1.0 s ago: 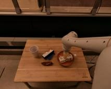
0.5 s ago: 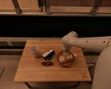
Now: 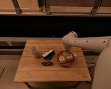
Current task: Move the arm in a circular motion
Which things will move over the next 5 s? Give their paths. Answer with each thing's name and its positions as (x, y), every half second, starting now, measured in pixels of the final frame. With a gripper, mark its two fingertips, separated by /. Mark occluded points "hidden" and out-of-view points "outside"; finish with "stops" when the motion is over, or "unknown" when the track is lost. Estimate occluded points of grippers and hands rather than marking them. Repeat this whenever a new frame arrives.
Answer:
robot's right gripper: (64, 58)/(62, 47) (64, 58)/(62, 47) (65, 57)/(63, 46) (75, 46)/(72, 35) (68, 42)/(62, 33) (62, 51)/(55, 43) (71, 56)/(65, 46) (73, 47)/(69, 38) (62, 48)/(55, 40) (67, 55)/(60, 47) (73, 47)/(67, 38)

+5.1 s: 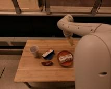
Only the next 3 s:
robot's right gripper: (71, 45)/(66, 36) (62, 46)/(55, 39) (72, 56)/(65, 49) (73, 49)/(68, 42) (64, 49)/(57, 44) (75, 50)/(70, 42) (62, 42)/(55, 35)

